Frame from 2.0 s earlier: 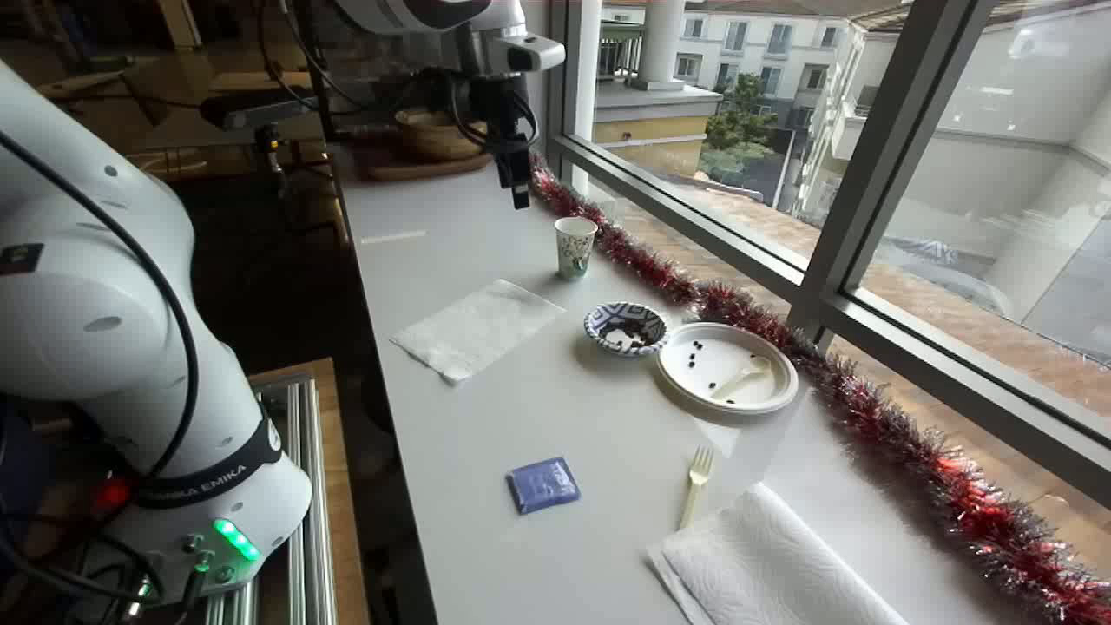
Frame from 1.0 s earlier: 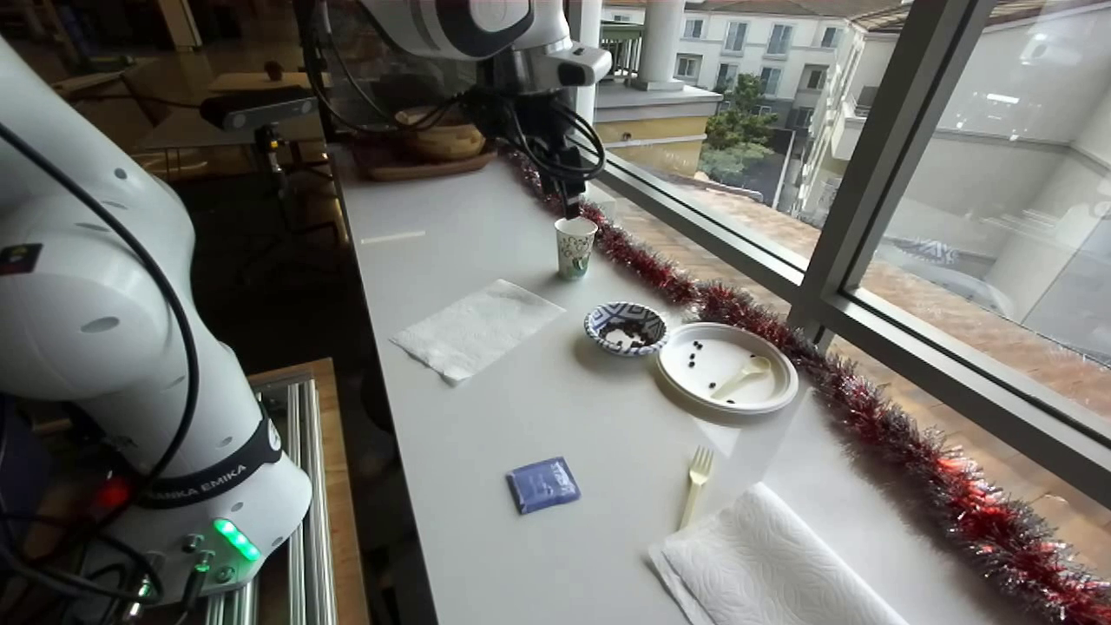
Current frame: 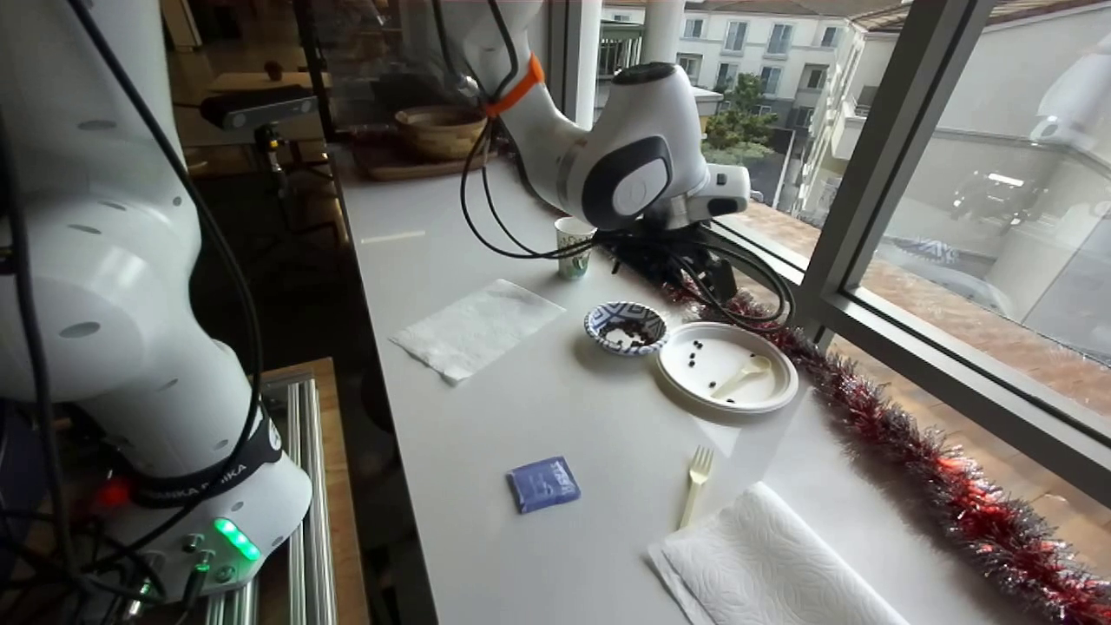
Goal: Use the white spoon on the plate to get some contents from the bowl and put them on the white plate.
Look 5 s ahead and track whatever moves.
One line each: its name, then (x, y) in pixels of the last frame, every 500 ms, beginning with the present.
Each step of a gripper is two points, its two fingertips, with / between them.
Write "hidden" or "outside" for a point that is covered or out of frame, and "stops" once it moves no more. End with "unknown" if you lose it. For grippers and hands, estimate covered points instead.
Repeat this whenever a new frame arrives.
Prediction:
white plastic spoon: (745, 375) (745, 375) (745, 375) (745, 375) (745, 375) (743, 366) (738, 340) (733, 314) (708, 303) (665, 306) (622, 309)
gripper: (715, 309)/(677, 283) (744, 343)/(704, 315) (753, 363)/(714, 333) (752, 365)/(711, 336) (755, 376)/(717, 349) (750, 381)/(734, 368) (743, 376)/(738, 372) (752, 326)/(746, 322) (685, 302)/(680, 299) (629, 308)/(625, 303) (619, 309)/(616, 303)

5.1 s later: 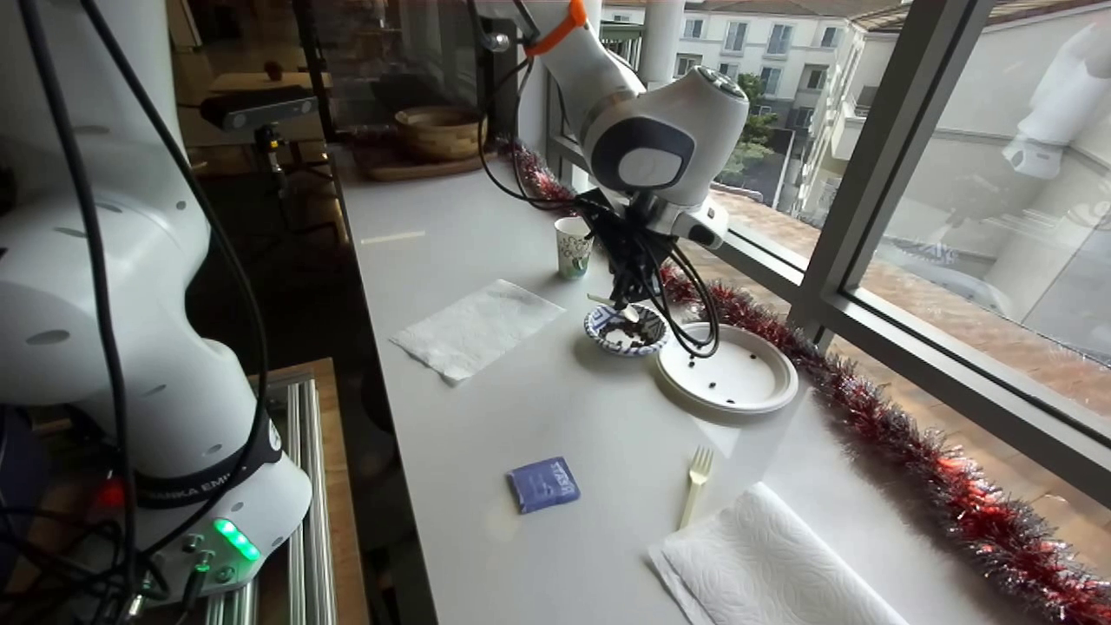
white plastic spoon: (616, 309) (608, 313) (600, 317) (592, 321) (594, 324) (604, 328) (616, 331) (624, 332) (630, 334) stops
gripper: (619, 309)/(616, 304) (604, 314)/(601, 308) (585, 316)/(583, 310) (586, 322)/(584, 316) (588, 325)/(585, 319) (600, 327)/(597, 321) (606, 327)/(602, 322) (612, 331)/(608, 326) (628, 332)/(623, 328) (632, 334)/(627, 330) (636, 338)/(632, 334)

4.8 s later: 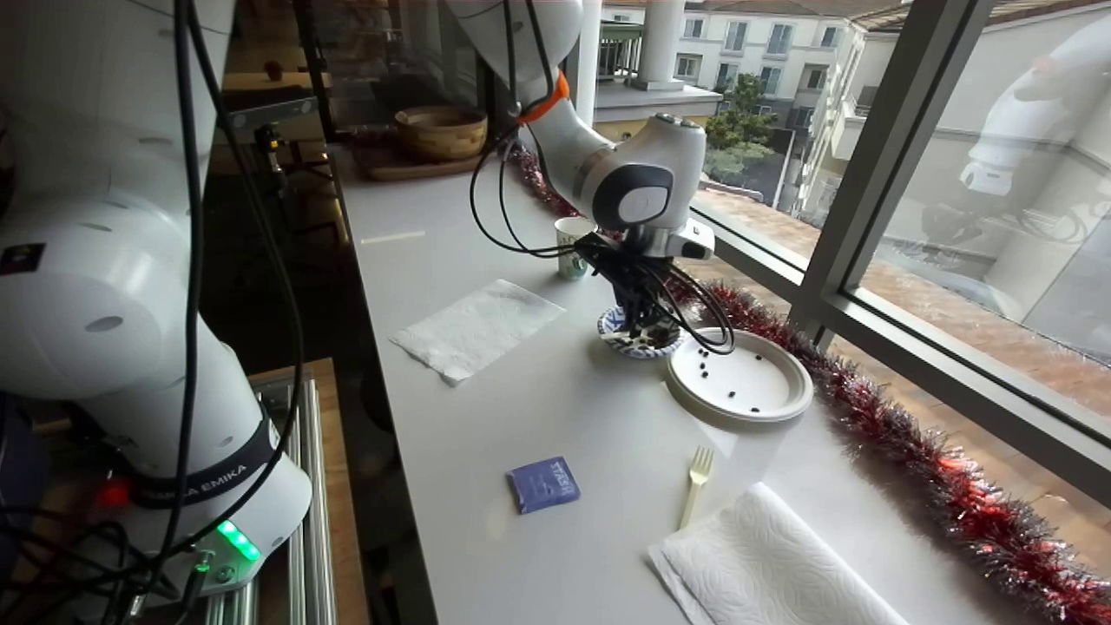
white plastic spoon: (634, 337) (633, 338) (627, 326) (636, 317) (665, 324) (693, 350) (696, 364) (697, 359) (704, 351) (700, 340) (680, 319)
gripper: (634, 336)/(629, 332) (637, 338)/(633, 334) (629, 325)/(625, 322) (635, 318)/(630, 315) (666, 315)/(661, 313) (700, 347)/(694, 346) (692, 365)/(686, 365) (699, 353)/(692, 354) (707, 345)/(700, 348) (703, 339)/(697, 344) (703, 329)/(696, 332)

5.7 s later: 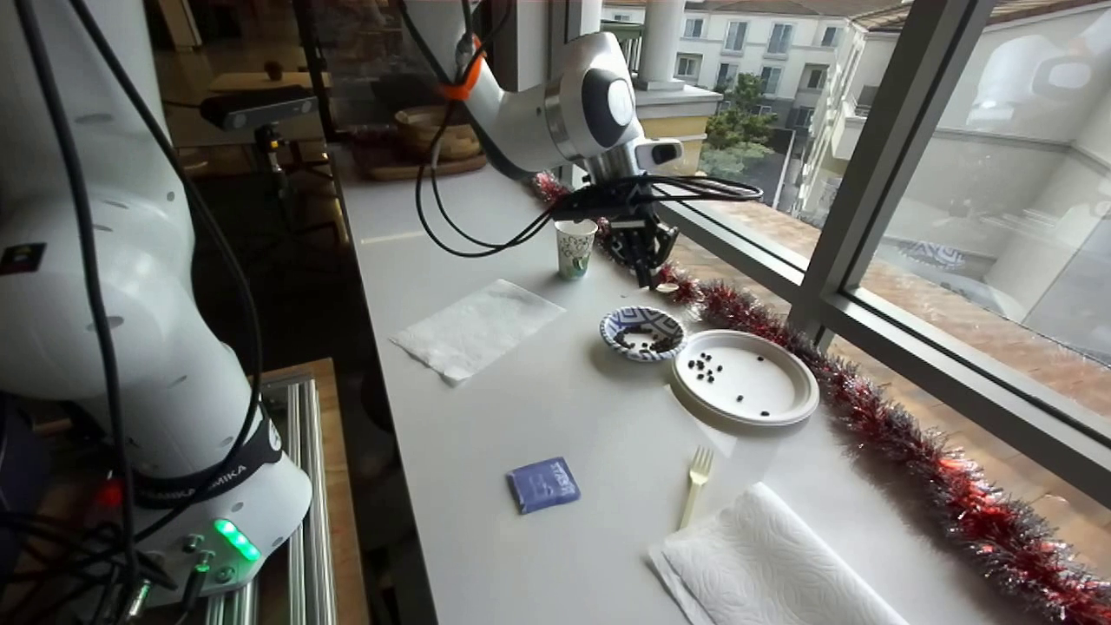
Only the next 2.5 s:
white plastic spoon: (653, 290) (572, 286) (550, 289) (526, 298) (510, 313) (505, 325)
gripper: (657, 288)/(650, 287) (575, 279)/(569, 278) (556, 288)/(550, 286) (524, 294)/(519, 293) (515, 314)/(509, 312) (519, 306)/(494, 300)

